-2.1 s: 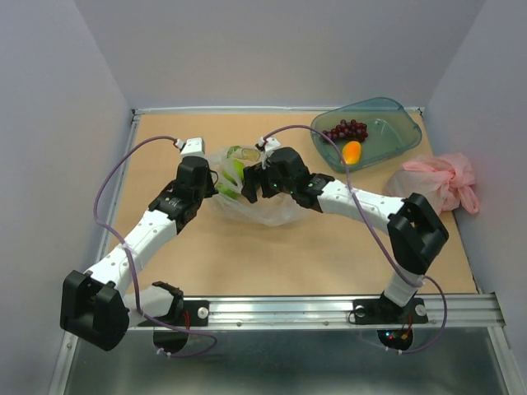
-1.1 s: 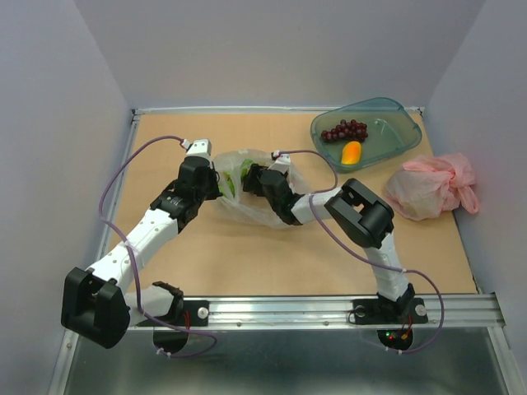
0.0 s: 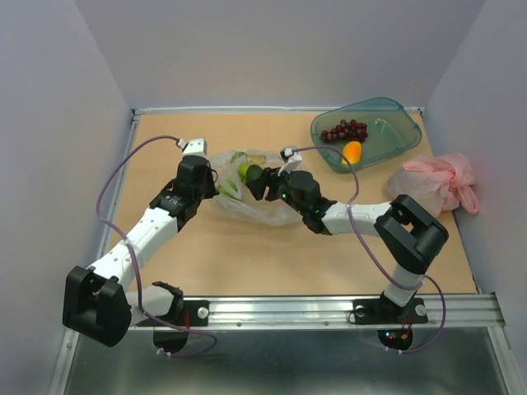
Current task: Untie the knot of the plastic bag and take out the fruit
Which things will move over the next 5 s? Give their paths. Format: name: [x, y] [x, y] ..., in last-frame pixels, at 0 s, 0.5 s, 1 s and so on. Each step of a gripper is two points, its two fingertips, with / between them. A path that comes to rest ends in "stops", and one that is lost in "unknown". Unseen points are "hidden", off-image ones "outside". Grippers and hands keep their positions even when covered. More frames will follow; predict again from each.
dark green avocado: [254, 174] [262, 190] [302, 137] hidden [333, 148] hidden [332, 150] stops
smooth green apple: [249, 172] [260, 175] [271, 183] [273, 184] [273, 184] [273, 184] [273, 184] [273, 183] [272, 178] [270, 175] [281, 158]
robot's right gripper: [247, 182]/[260, 179] [256, 201]/[267, 192] [318, 130]/[336, 130] [335, 136]/[350, 139] [329, 134]/[354, 138] [279, 144]/[303, 134] [249, 190]/[266, 177] [258, 177]/[281, 171] [260, 177]/[281, 174] [255, 176]/[276, 170] [258, 167]/[277, 154]

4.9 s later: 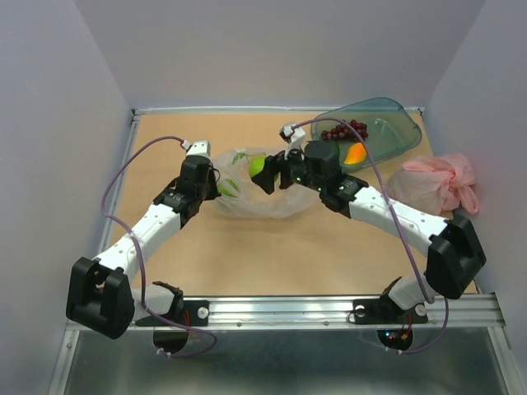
smooth green apple: [260, 167] [338, 134] hidden hidden [391, 130] [383, 125] [383, 119] stops
bumpy green fruit: [228, 188] [228, 188] [228, 188] [228, 188] [228, 188] [228, 188] [235, 183] [271, 177] [268, 173] [267, 169] [268, 167]
robot's left gripper: [214, 186]/[214, 186] [214, 186]/[214, 186] [214, 186]/[214, 186] [214, 186]/[214, 186] [214, 186]/[214, 186] [214, 186]/[214, 186] [219, 177]/[219, 177] [235, 181]/[235, 181] [231, 186]/[231, 186] [236, 189]/[236, 189] [237, 190]/[237, 190]
robot's right gripper: [252, 179]/[269, 166] [328, 126]/[353, 128] [372, 115]/[392, 125] [370, 108]/[392, 118] [330, 106]/[355, 108] [259, 167]/[275, 156] [255, 198]/[267, 194] [258, 196]/[276, 191] [260, 189]/[283, 182] [256, 177]/[279, 171] [258, 170]/[281, 166]

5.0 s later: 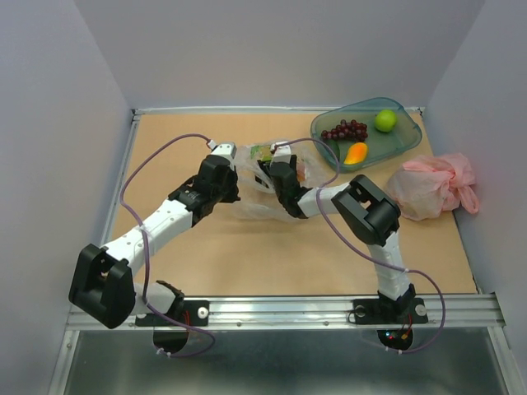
clear printed plastic bag: [275, 182] [270, 181] [266, 180] [263, 182] [263, 182] [263, 182] [263, 182] [262, 185] [260, 190] [266, 185] [269, 186]
bumpy green fruit: [268, 167] [269, 168] [276, 163] [333, 136] hidden hidden [399, 139] stops
pinkish orange peach: [298, 172] hidden hidden [288, 177] [288, 177] [288, 177] [288, 178] [290, 180] hidden [301, 179] [302, 179]
robot's left gripper: [237, 190]/[237, 190] [233, 188]/[233, 188] [222, 183]/[222, 183] [214, 179]/[214, 179] [214, 179]/[214, 179] [214, 180]/[214, 180] [216, 182]/[216, 182] [219, 186]/[219, 186] [222, 190]/[222, 190] stops
robot's right gripper: [258, 170]/[281, 166] [264, 176]/[281, 172] [265, 172]/[282, 163] [323, 138]/[344, 138] [370, 118]/[387, 125] [360, 124]/[384, 132] [287, 153]/[309, 147] [295, 178]/[297, 178] [276, 185]/[276, 185] [303, 171]/[307, 170] [304, 185]/[321, 183]

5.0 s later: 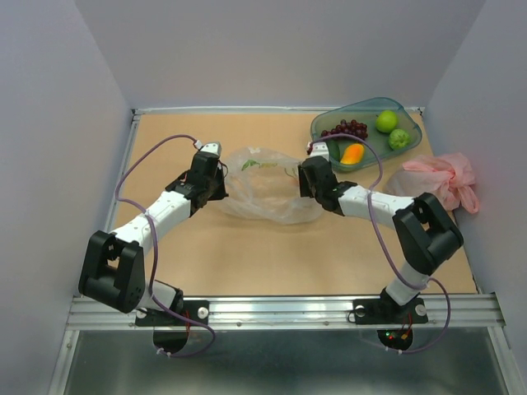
clear printed plastic bag: [269, 186] [267, 186] [267, 193] [266, 192] [264, 191] [266, 192] [269, 193] [268, 193] [262, 192] [256, 188] [254, 186]
pinkish orange peach: [302, 179] [278, 179] [226, 191] [231, 188] [239, 184] [268, 179] [265, 180] [267, 180] [259, 179] [296, 149] [364, 118]
robot's left gripper: [223, 190]/[223, 190] [223, 190]/[223, 190] [223, 191]/[223, 191] [222, 190]/[222, 190] [221, 182]/[221, 182] [225, 183]/[225, 183] [226, 193]/[226, 193] [226, 194]/[226, 194] [216, 191]/[216, 191] [206, 186]/[206, 186] [206, 185]/[206, 185]
robot's right gripper: [305, 185]/[318, 183] [284, 178]/[284, 178] [292, 200]/[308, 196] [278, 183]/[301, 171] [259, 206]/[280, 195] [254, 194]/[277, 189] [260, 186]/[284, 186] [263, 183]/[274, 183] [256, 187]/[265, 182] [277, 174]/[288, 168] [361, 124]/[374, 128]

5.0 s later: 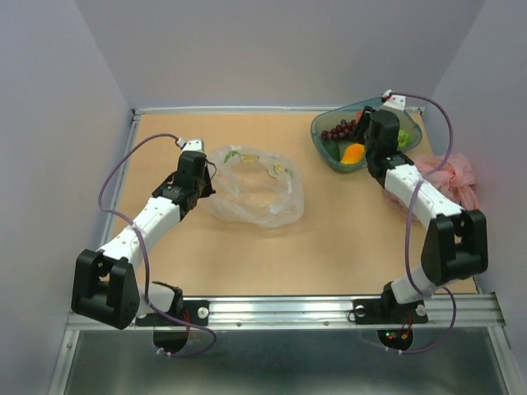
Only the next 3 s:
clear printed plastic bag: [254, 186] [254, 186] [249, 184] [234, 192] [228, 196] stops
pinkish orange peach: [364, 118] hidden [375, 151] [380, 148] stops
robot's left gripper: [206, 185]/[206, 185] [205, 184]/[205, 184] [202, 180]/[202, 180] [183, 190]/[192, 187] [152, 198]/[178, 188] [123, 208]/[147, 194] [114, 210]/[137, 193]
robot's right gripper: [358, 123]/[371, 126] [361, 136]/[384, 147] [394, 107]/[421, 121] [425, 162]/[454, 171] [426, 194]/[456, 203] [420, 195]/[449, 207] [419, 195]/[448, 207]

